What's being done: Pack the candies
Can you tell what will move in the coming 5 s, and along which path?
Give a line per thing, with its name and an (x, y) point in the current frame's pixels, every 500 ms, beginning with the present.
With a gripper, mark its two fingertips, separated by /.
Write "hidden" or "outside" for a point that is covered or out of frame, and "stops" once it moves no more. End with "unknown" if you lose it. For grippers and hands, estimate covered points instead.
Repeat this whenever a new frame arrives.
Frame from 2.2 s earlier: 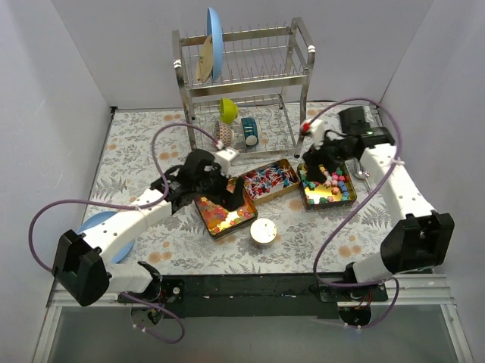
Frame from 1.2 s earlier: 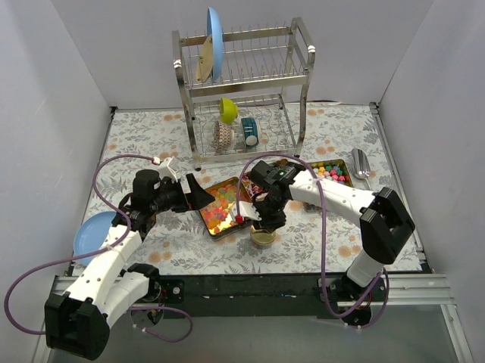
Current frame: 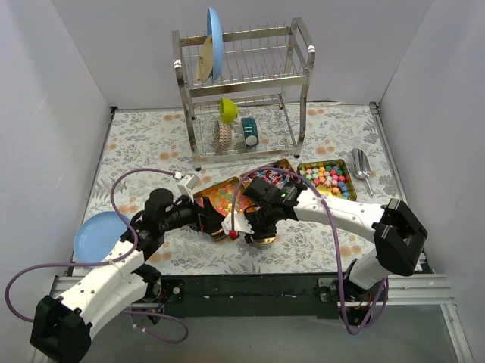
robot's left gripper: (215, 215)/(231, 221) (227, 226)/(241, 238) (241, 230)/(253, 253) (249, 227)/(259, 253) (255, 225)/(266, 249) stops
robot's right gripper: (258, 242)/(254, 233) (269, 236)/(266, 227) (279, 204)/(283, 186) (286, 208)/(297, 187) (287, 227)/(288, 202) (276, 236)/(265, 212) (270, 244)/(256, 221) (272, 245)/(262, 220) (270, 243)/(260, 218) (285, 249)/(276, 225) (265, 229)/(259, 206)

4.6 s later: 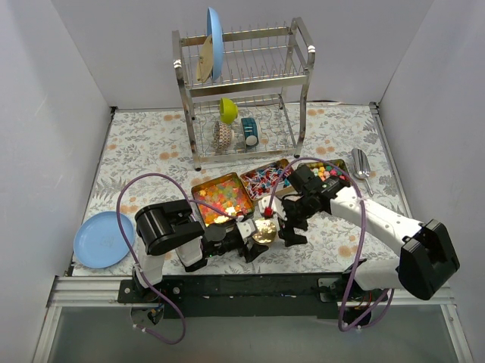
robot's right gripper: (284, 245)/(279, 221) (265, 232)/(257, 211) (274, 241)/(263, 219) (287, 246)/(281, 225) (262, 236)/(254, 215) (270, 240)/(261, 219) (292, 255)/(286, 232) (271, 238)/(259, 215) (270, 240)/(256, 219) (268, 242)/(258, 220) (263, 243)/(260, 220)

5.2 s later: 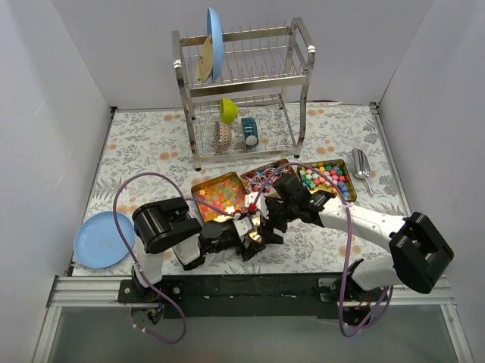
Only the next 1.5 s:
robot's left gripper: (256, 226)/(265, 247) (253, 223)/(264, 247) (247, 224)/(257, 250) (206, 184)/(228, 202)
robot's right gripper: (261, 242)/(261, 219) (256, 238)/(260, 216) (264, 231)/(270, 208) (293, 176)/(315, 161)

